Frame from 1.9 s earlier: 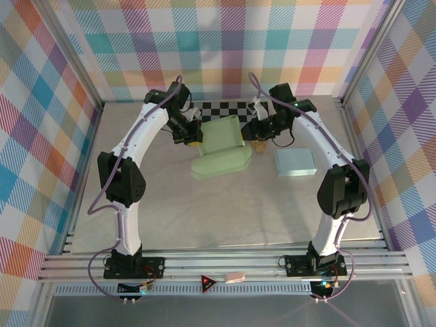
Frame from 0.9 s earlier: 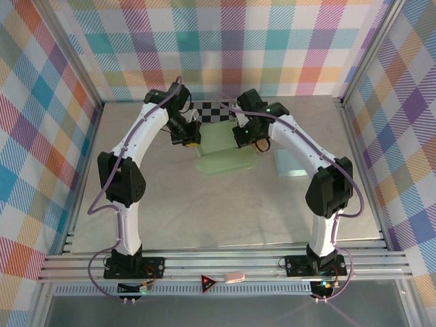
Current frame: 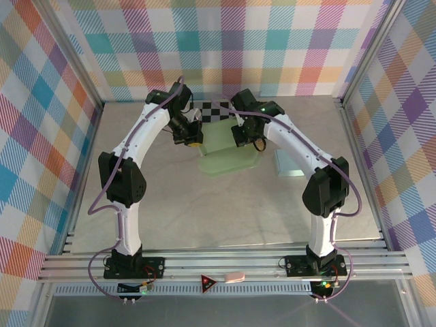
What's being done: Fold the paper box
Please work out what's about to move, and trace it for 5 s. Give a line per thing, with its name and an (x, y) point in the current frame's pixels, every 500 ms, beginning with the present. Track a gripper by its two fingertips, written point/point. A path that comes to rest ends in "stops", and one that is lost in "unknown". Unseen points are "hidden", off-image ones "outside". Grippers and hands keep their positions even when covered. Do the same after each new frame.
robot's right gripper: (244, 138)/(244, 138) (243, 134)/(247, 133) (246, 133)/(246, 133) (241, 127)/(250, 125) (239, 119)/(248, 117) (244, 125)/(246, 125) (246, 126)/(251, 125) (249, 124)/(250, 124) (248, 124)/(251, 123) (248, 125)/(251, 124) (252, 126)/(253, 125)

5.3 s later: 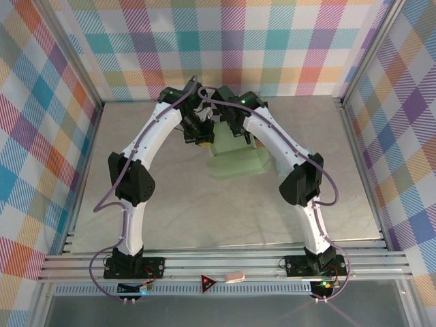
light green paper box: (236, 150) (234, 149) (234, 149) (235, 148) (235, 147) (233, 153) (230, 166) (229, 176) stops
robot's left gripper: (210, 144)/(210, 144) (209, 144)/(210, 144) (209, 143)/(210, 143) (209, 142)/(210, 142) (209, 142)/(210, 142) (209, 142)/(209, 142) (209, 154)/(210, 154) (211, 170)/(213, 169) (209, 163)/(220, 161) (200, 162)/(205, 160) (208, 167)/(210, 166)
robot's right gripper: (252, 126)/(253, 125) (244, 126)/(257, 124) (245, 123)/(253, 122) (251, 124)/(251, 124) (247, 125)/(255, 123) (248, 126)/(254, 125) (249, 144)/(250, 144) (249, 159)/(249, 159) (249, 161)/(250, 161) (249, 163)/(250, 163) (247, 167)/(248, 167)

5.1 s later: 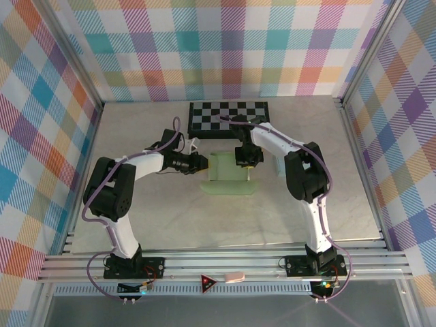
robot's left gripper: (208, 168)/(210, 167) (204, 173)/(207, 171) (204, 173)/(207, 171) (208, 175)/(210, 173) (210, 174)/(210, 174) (206, 176)/(206, 176) (204, 171)/(212, 171) (201, 163)/(205, 162) (205, 167)/(206, 167) stops

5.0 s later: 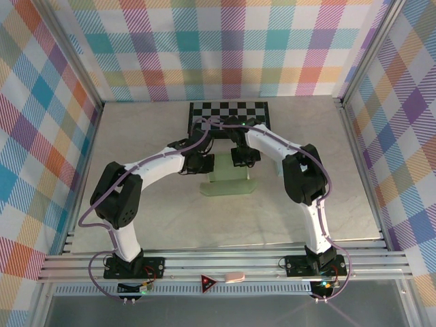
light green paper box: (228, 175) (228, 176) (228, 176) (228, 176) (225, 174) (223, 175) stops
robot's left gripper: (207, 168)/(207, 168) (204, 166)/(211, 166) (206, 164)/(210, 163) (208, 166)/(212, 165) (205, 165)/(208, 165) (205, 164)/(205, 164) (198, 165)/(208, 164) (196, 172)/(207, 170) (198, 178)/(205, 177) (201, 178)/(201, 178) (198, 173)/(209, 173)

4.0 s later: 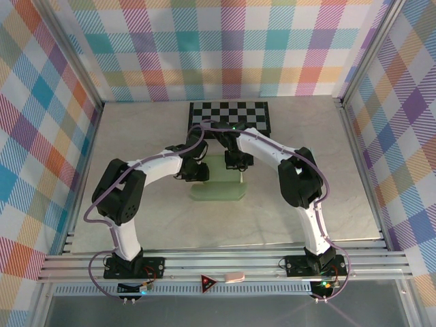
light green paper box: (220, 178) (220, 177) (221, 176) (221, 175) (225, 167) (230, 159) (228, 159) (229, 159) (227, 159) (225, 159) (223, 158)
robot's left gripper: (198, 178)/(205, 178) (201, 178)/(201, 178) (198, 173)/(209, 173) (188, 160)/(200, 158) (181, 130)/(194, 129) (182, 137)/(196, 137) (185, 141)/(198, 141) (165, 152)/(178, 148) (168, 162)/(180, 158) stops
robot's right gripper: (242, 167)/(243, 167) (240, 167)/(241, 167) (241, 167)/(242, 166) (244, 168)/(245, 168) (245, 177)/(245, 177) (238, 183)/(238, 183) (238, 172)/(240, 182) (215, 125)/(228, 132) (204, 149)/(211, 150) (212, 143)/(212, 143) (226, 135)/(226, 135)

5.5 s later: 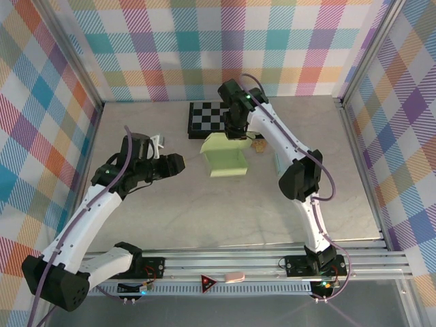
robot's left gripper: (171, 166)/(183, 163) (172, 167)/(184, 163) (181, 154)/(194, 151) (192, 149)/(205, 150) (201, 147)/(211, 149) (204, 148)/(211, 150) (207, 146)/(211, 147) (209, 147)/(211, 147) (210, 145)/(211, 145) (208, 156)/(209, 156) (209, 159)/(210, 159)
robot's right gripper: (230, 134)/(230, 134) (229, 130)/(231, 135) (234, 113)/(245, 121) (251, 138)/(262, 137) (247, 145)/(256, 142) (247, 147)/(254, 144) (248, 146)/(252, 145) (244, 145)/(248, 145) (243, 146)/(247, 146) (242, 159)/(245, 158) (241, 158)/(248, 157)

